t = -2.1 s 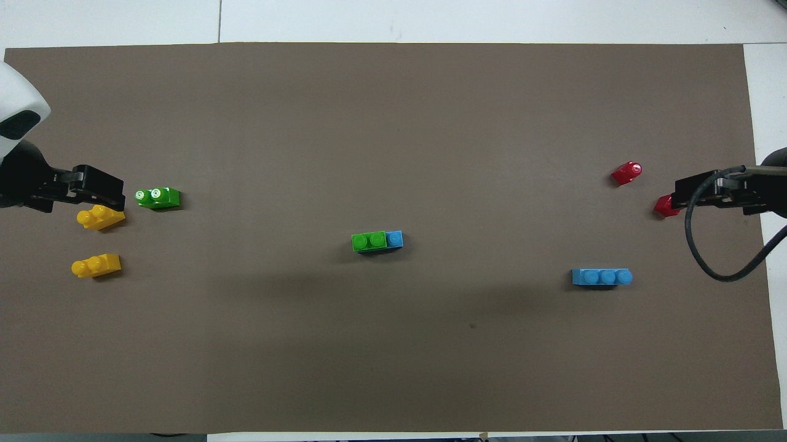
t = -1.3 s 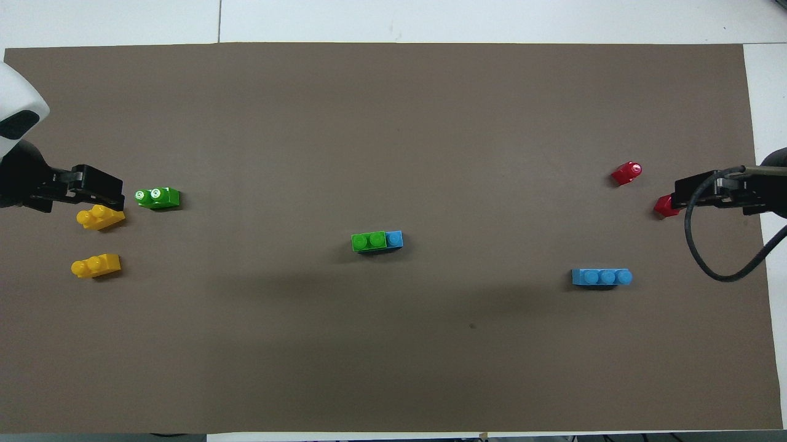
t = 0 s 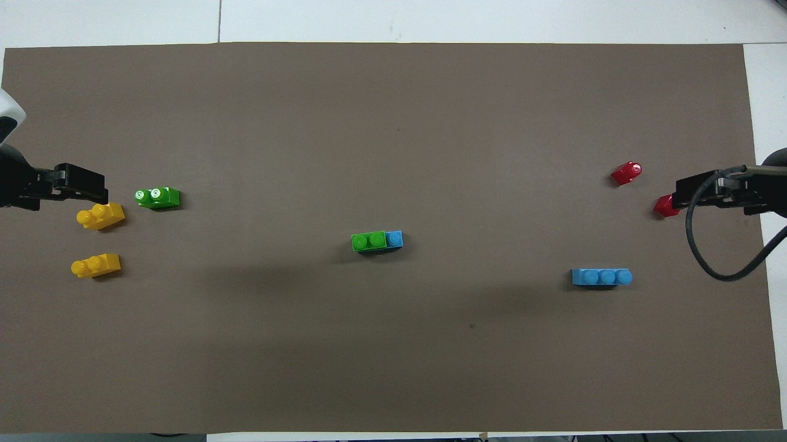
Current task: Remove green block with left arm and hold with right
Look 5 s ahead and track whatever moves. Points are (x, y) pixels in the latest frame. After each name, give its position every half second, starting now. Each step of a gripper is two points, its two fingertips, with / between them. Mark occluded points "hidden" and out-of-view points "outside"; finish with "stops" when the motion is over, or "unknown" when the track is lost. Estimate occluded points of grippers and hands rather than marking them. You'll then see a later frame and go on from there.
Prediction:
robot's left gripper: (100, 196)/(35, 202) (161, 195)/(102, 216) (223, 171)/(196, 225) (271, 175)/(278, 228) (313, 193)/(327, 240) (337, 203)/(357, 248) (340, 202)/(360, 246) (357, 216)/(373, 258) (356, 217)/(372, 260) (357, 218)/(372, 260) (364, 222)/(379, 264)
robot's right gripper: (746, 206)/(678, 201) (739, 218)/(679, 190) (608, 234)/(586, 174) (524, 230)/(513, 175) (470, 234)/(464, 183) (443, 249)/(435, 199) (430, 256)/(422, 208) (418, 256)/(410, 211) (407, 259)/(400, 215) stops

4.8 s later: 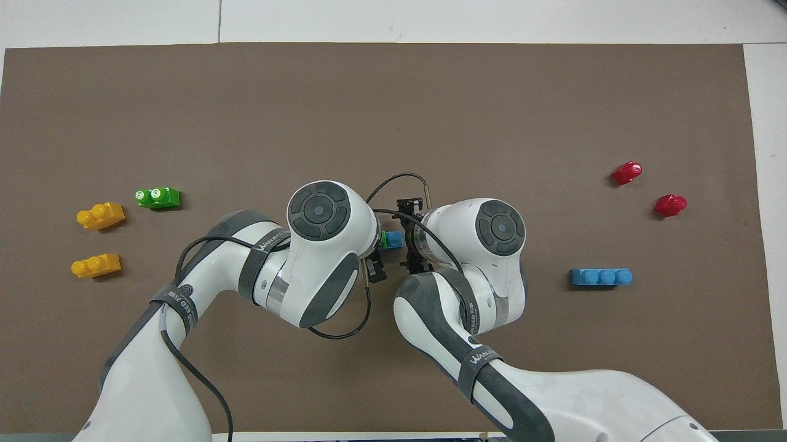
green square block: (369, 242) (369, 242) (369, 242) (369, 245) (368, 243) (368, 242) (364, 240) (311, 240) (226, 247) (152, 267) (135, 276)
long blue block: (378, 241) (378, 241) (377, 241) (376, 245) (377, 242) (378, 241) (378, 241) (380, 230) (427, 197) (534, 188) (564, 205)
robot's left gripper: (362, 221)/(377, 263) (364, 221)/(378, 263) (364, 221)/(378, 263) (364, 221)/(378, 263) (364, 221)/(378, 264) (368, 229)/(375, 257) (366, 232)/(369, 249) (322, 231)/(323, 250) (227, 234)/(221, 253) (158, 255)/(143, 269) (142, 271)/(125, 276)
robot's right gripper: (403, 260)/(396, 218) (402, 261)/(395, 219) (402, 260)/(395, 219) (394, 251)/(391, 233) (391, 246)/(390, 230) (392, 245)/(390, 229) (391, 246)/(390, 230) (390, 242)/(389, 226) (438, 202)/(436, 185) (550, 193)/(547, 177) (578, 210)/(574, 194)

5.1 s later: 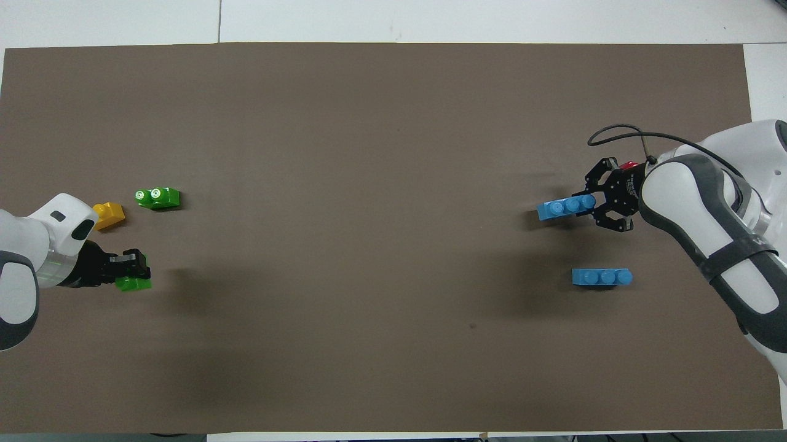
green square block: (133, 277) (160, 269) (172, 267) stops
robot's left gripper: (143, 272)/(126, 277) (174, 266)/(158, 269) (182, 264)/(167, 267) (180, 267)/(164, 269) (182, 267)/(159, 270) (179, 252)/(135, 259) (144, 237)/(93, 245) (113, 230)/(57, 238) (109, 224)/(49, 230) (121, 211)/(60, 214) (117, 206)/(56, 210)
robot's right gripper: (578, 212)/(574, 196) (579, 219)/(575, 204) (586, 223)/(583, 207) (590, 222)/(586, 207) (597, 229)/(589, 194) (627, 209)/(617, 162) (679, 185)/(650, 140) (740, 188)/(677, 169) (731, 191)/(664, 183) (728, 191)/(662, 185) (739, 191)/(671, 185)

